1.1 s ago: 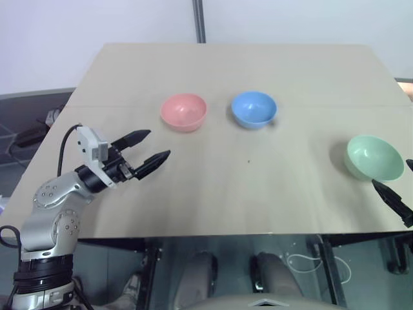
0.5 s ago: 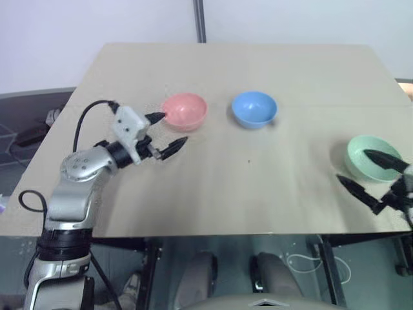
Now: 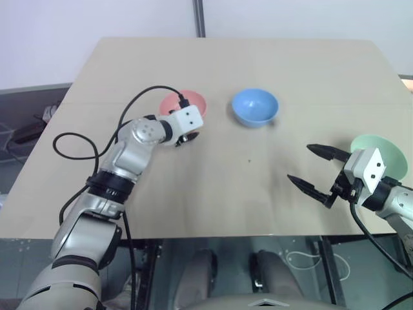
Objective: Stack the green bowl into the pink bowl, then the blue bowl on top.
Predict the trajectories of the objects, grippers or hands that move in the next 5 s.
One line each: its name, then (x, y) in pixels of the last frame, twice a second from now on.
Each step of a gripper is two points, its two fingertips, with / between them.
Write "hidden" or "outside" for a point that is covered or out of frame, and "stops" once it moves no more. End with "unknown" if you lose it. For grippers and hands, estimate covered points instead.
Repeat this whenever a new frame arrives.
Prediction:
pink bowl: (183, 109) (212, 122) (250, 152) (250, 152) (250, 152) (249, 149) (248, 146) (247, 143) (246, 142) stops
green bowl: (378, 158) (378, 158) (372, 156) (372, 156) (378, 147) (330, 137) (285, 139) (248, 140) (246, 139) stops
blue bowl: (254, 109) (254, 109) (254, 109) (254, 109) (254, 109) (252, 108) (250, 106) (249, 104) (259, 88) (269, 73) (268, 68)
left gripper: (180, 112)/(199, 133) (217, 134)/(221, 147) (256, 160)/(252, 185) (221, 128)/(225, 161) (213, 134)/(217, 169) (202, 128)/(213, 160) (192, 127)/(206, 155) (181, 128)/(200, 152) (178, 129)/(198, 153) (174, 130)/(196, 153) (174, 129)/(196, 152)
right gripper: (307, 146)/(287, 174) (322, 152)/(298, 178) (345, 157)/(316, 178) (359, 158)/(334, 171) (356, 156)/(345, 160) (328, 131)/(316, 141) (303, 109)/(291, 128) (279, 96)/(270, 123) (277, 95)/(271, 112) (274, 94)/(271, 101) (271, 97)/(269, 102)

